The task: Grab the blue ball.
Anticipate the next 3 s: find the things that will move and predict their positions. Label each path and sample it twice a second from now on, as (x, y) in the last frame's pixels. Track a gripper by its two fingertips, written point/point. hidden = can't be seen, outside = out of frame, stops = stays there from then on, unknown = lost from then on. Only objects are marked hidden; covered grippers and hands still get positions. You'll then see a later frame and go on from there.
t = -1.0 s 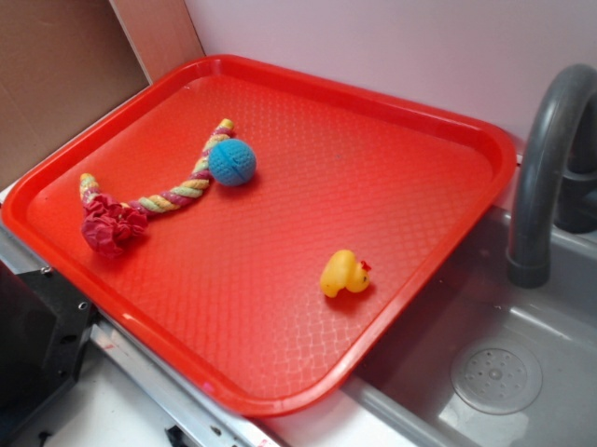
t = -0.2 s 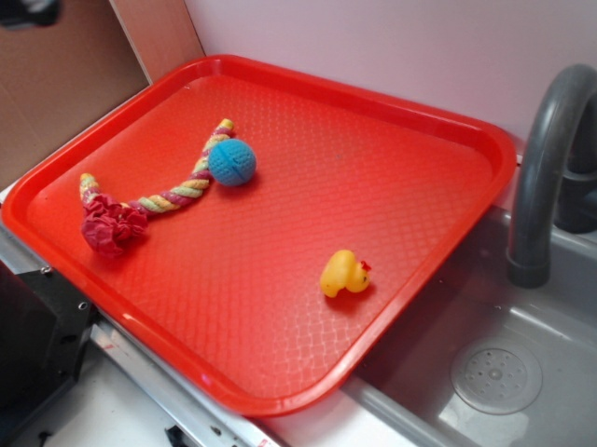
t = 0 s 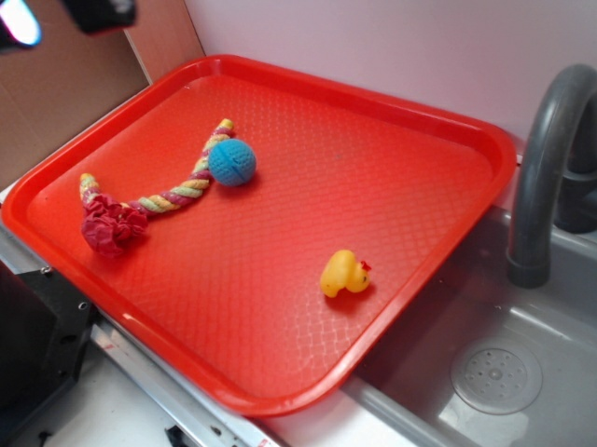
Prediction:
blue ball: (232, 162) (232, 162) (234, 163) (238, 167) (242, 170) (208, 142) (149, 94)
robot's right gripper: (41, 45)/(119, 28) (134, 80)/(206, 44) (182, 131)/(249, 100) (204, 170)/(267, 147) (233, 188)/(280, 172) (205, 163)/(244, 155) (161, 100)/(190, 99)

